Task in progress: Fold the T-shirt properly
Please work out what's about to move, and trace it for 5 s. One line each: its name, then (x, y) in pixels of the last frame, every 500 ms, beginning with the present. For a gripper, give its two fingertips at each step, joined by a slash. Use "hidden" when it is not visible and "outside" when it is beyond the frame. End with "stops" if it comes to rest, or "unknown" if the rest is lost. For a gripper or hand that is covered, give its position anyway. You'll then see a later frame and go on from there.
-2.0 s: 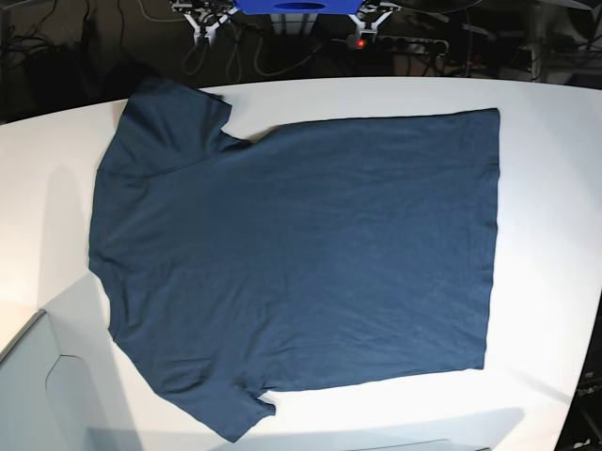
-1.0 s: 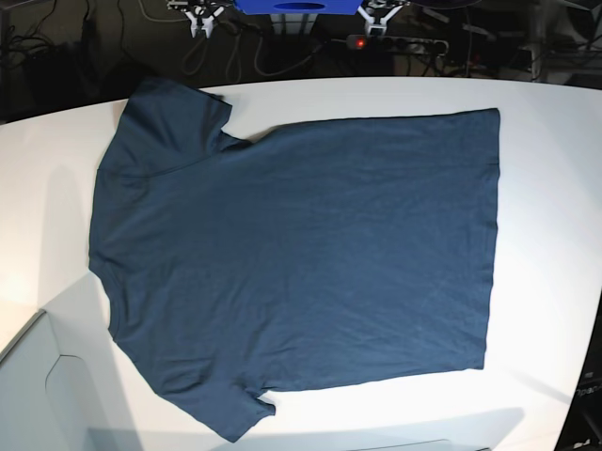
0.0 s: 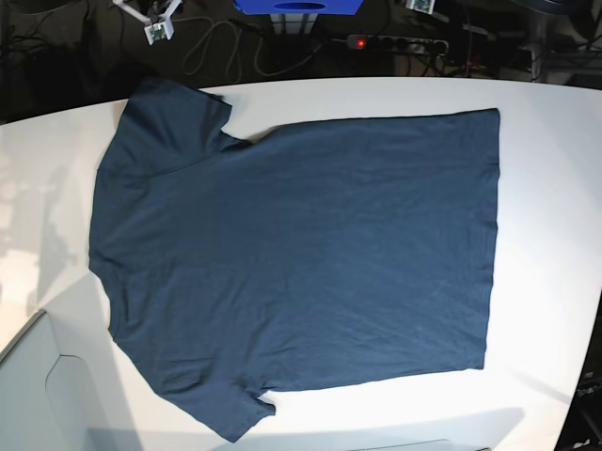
robot's left gripper: (413, 7)/(413, 7) (446, 42)/(442, 41) (534, 85)/(508, 88) (542, 103)/(520, 111) (518, 107)/(496, 114) (505, 111)/(491, 114) (498, 112)/(497, 112) (498, 112)/(497, 112) (498, 112)/(497, 113) (528, 130)/(526, 130) (531, 146)/(529, 146)
robot's right gripper: (166, 20)/(165, 20) (166, 49)/(160, 51) (177, 71)/(147, 79) (180, 94)/(143, 104) (181, 99)/(144, 108) (180, 102)/(143, 112) (147, 128)/(110, 134) (142, 123)/(107, 127) (128, 128)/(126, 128) (120, 122)/(118, 122) (105, 179)/(103, 179)

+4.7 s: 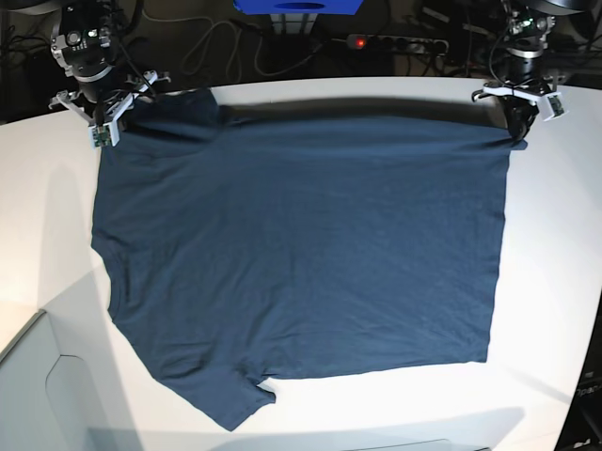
dark blue T-shirt: (292, 248) (293, 269) (294, 287) (298, 294) stops
robot's left gripper: (527, 130)/(526, 131) (535, 171)/(534, 172) (537, 219)/(536, 220) (537, 226)/(535, 227) (530, 234)/(528, 234) (534, 244)/(533, 244) (534, 250)/(532, 251) (536, 256)/(534, 256) (545, 252)/(526, 260) (543, 207)/(520, 217) (531, 194)/(509, 205)
robot's right gripper: (111, 135)/(109, 136) (104, 212)/(102, 212) (131, 260)/(129, 261) (130, 286)/(128, 286) (122, 293)/(121, 293) (145, 313)/(143, 314) (145, 306)/(143, 307) (146, 303)/(144, 304) (156, 293)/(132, 298) (124, 278)/(100, 281) (96, 251)/(72, 253)

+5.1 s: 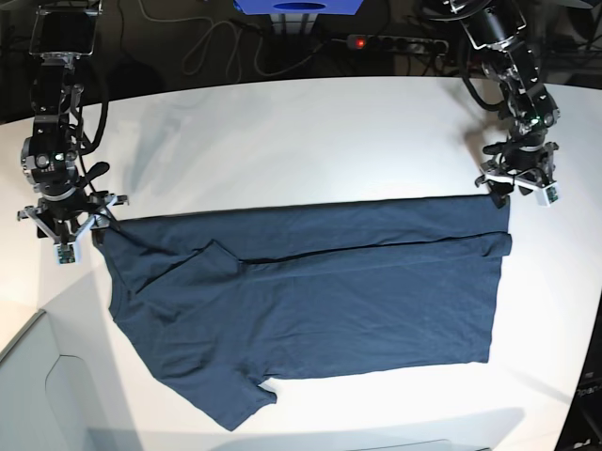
dark blue T-shirt: (299, 296) (299, 296) (300, 296) (300, 295) (301, 295) (300, 294) (299, 280) (298, 295) (298, 305) (302, 275) (305, 241)
robot's left gripper: (531, 194)/(509, 205) (516, 203)/(505, 208) (511, 205)/(510, 206) (512, 205)/(511, 206) (512, 205)/(511, 205) (513, 204)/(512, 205) (520, 207)/(519, 207) (540, 245)/(538, 245) (545, 258)/(543, 259) (537, 226)/(536, 227) (536, 159)/(535, 160)
robot's right gripper: (87, 251)/(63, 252) (76, 246)/(52, 249) (93, 237)/(71, 241) (105, 245)/(83, 249) (98, 250)/(76, 254) (96, 236)/(94, 236) (96, 222)/(93, 222) (73, 280)/(70, 281) (75, 295)/(72, 296) (85, 246)/(82, 247) (90, 184)/(87, 185)

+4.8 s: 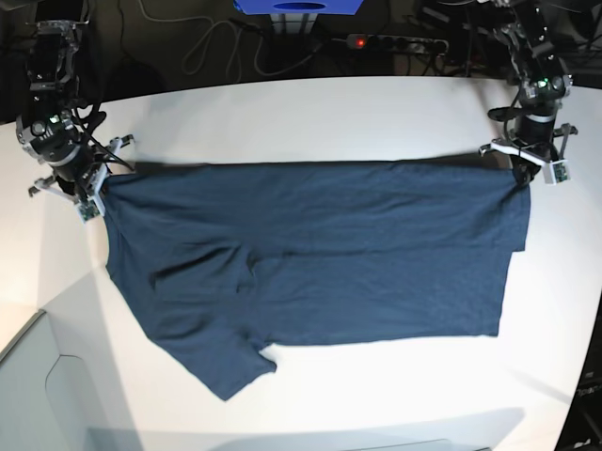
dark blue T-shirt: (304, 256) (307, 218) (307, 209) stops
robot's left gripper: (536, 179)/(534, 179) (534, 136)/(533, 136) (530, 111)/(528, 111) (531, 112)/(529, 113) (578, 133)/(554, 140) (573, 234)/(550, 243) (529, 293)/(508, 301) (522, 286)/(501, 293) (518, 283)/(503, 288) (509, 285)/(507, 285) (507, 286)/(505, 286)
robot's right gripper: (93, 201)/(90, 203) (94, 159)/(91, 160) (94, 150)/(92, 151) (100, 142)/(86, 148) (76, 156)/(44, 166) (105, 231)/(71, 241) (121, 234)/(87, 245) (118, 242)/(85, 252) (127, 306)/(97, 308) (179, 311)/(151, 317) (165, 311)/(164, 311)

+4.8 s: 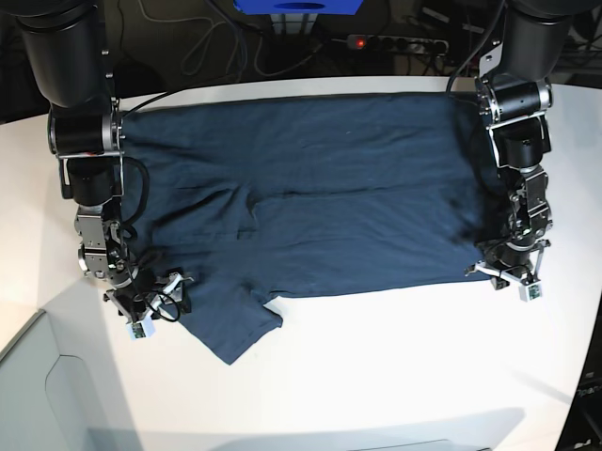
dark blue T-shirt: (307, 206) (307, 205) (309, 199) (309, 180) (307, 176) (307, 176) (307, 176) (308, 172) (309, 167) (310, 162) (309, 160)
robot's left gripper: (509, 285)/(507, 286) (507, 281)/(505, 281) (524, 294)/(522, 294) (535, 264)/(533, 264) (532, 236)/(530, 236) (532, 237)/(530, 237) (533, 238)/(531, 238) (535, 239)/(533, 239) (561, 230)/(559, 231) (550, 206)/(548, 206) (533, 179)/(531, 180)
robot's right gripper: (176, 312)/(152, 317) (165, 306)/(164, 307) (136, 293)/(135, 293) (119, 263)/(117, 264) (123, 233)/(121, 233) (150, 214)/(114, 228) (158, 218)/(145, 224) (134, 236)/(133, 237) (130, 220)/(129, 221) (132, 208)/(131, 208) (133, 190)/(132, 191)

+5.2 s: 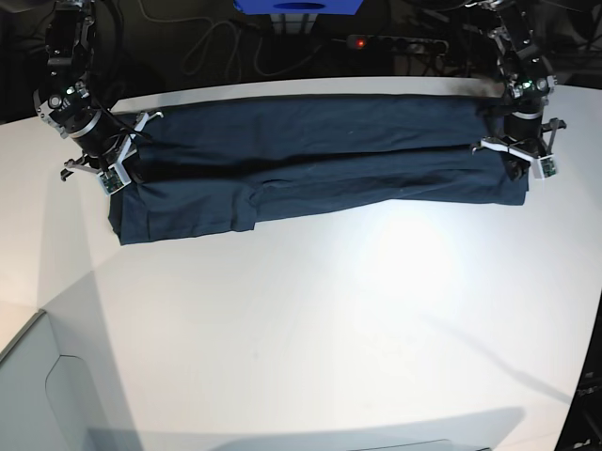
dark blue T-shirt: (309, 160) (311, 163) (317, 172) (310, 163) stops
robot's left gripper: (528, 177)/(526, 177) (546, 223)/(543, 224) (556, 261)/(554, 262) (539, 218)/(537, 219) (532, 178)/(530, 179) (535, 169)/(533, 170) (526, 164)/(524, 164) (527, 170)/(526, 171) stops
robot's right gripper: (133, 190)/(132, 191) (132, 193)/(131, 193) (131, 202)/(130, 202) (132, 195)/(131, 196) (132, 195)/(131, 196) (132, 195)/(131, 196) (132, 193)/(131, 193) (147, 169)/(126, 183) (140, 211)/(114, 228) (164, 222)/(140, 237) (155, 228)/(155, 228)

